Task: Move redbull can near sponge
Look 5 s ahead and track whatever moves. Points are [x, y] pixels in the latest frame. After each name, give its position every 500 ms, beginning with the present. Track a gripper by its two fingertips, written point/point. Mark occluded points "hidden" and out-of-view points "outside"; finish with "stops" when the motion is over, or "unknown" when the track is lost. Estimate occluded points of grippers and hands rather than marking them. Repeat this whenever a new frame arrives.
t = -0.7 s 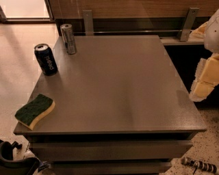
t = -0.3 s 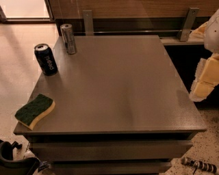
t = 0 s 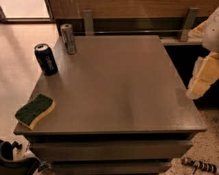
robot gripper: [190, 96]/[189, 34] [170, 82]/[181, 28] [149, 68]/[170, 20] [127, 54]/[154, 12] [102, 42]/[136, 5] [98, 40]/[133, 3] [94, 38]/[129, 4] [86, 37]/[121, 9] [72, 40]/[104, 18] [65, 44]/[94, 23] [59, 45]/[86, 26]

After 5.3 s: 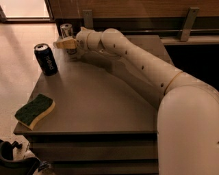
silver Red Bull can: [69, 39] [68, 39] [68, 40] [66, 40] [68, 39] [71, 40] [74, 50] [77, 59] [76, 78] [75, 84] [73, 91]
robot gripper: [55, 45]/[82, 28] [58, 42]/[76, 30] [61, 38]/[70, 32] [59, 38]/[69, 33] [60, 37]/[70, 31] [62, 39]/[74, 32] [64, 49]/[77, 41] [66, 58]/[80, 49] [65, 80]/[79, 67] [63, 87]/[77, 73] [62, 94]/[75, 80]

